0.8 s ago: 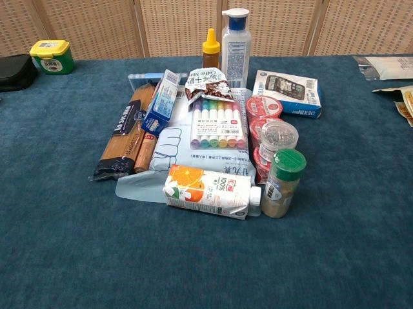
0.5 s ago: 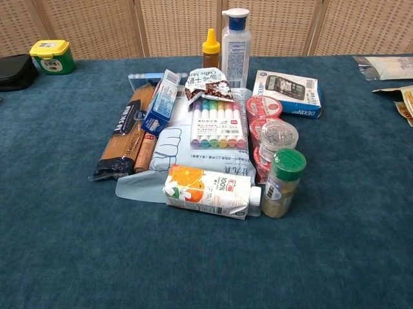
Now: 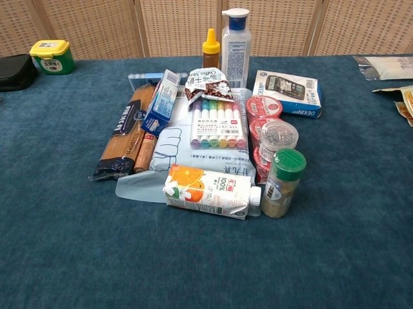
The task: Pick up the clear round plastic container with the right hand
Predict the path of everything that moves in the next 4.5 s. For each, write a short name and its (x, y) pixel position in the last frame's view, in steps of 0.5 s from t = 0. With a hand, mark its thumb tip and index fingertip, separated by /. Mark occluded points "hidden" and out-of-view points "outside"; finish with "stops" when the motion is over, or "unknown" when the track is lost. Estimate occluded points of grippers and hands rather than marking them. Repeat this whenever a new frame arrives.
clear round plastic container: (278, 142) (278, 142) (278, 142) (278, 142) (278, 142) (278, 142) (278, 142) (287, 129) (301, 74) hidden
right robot hand: outside outside (349, 137)/(311, 77) (315, 153)/(274, 99) (300, 155)/(260, 106) (291, 156)/(250, 107) (286, 155)/(248, 113) (289, 141)/(264, 112) (300, 87)/(281, 62) outside

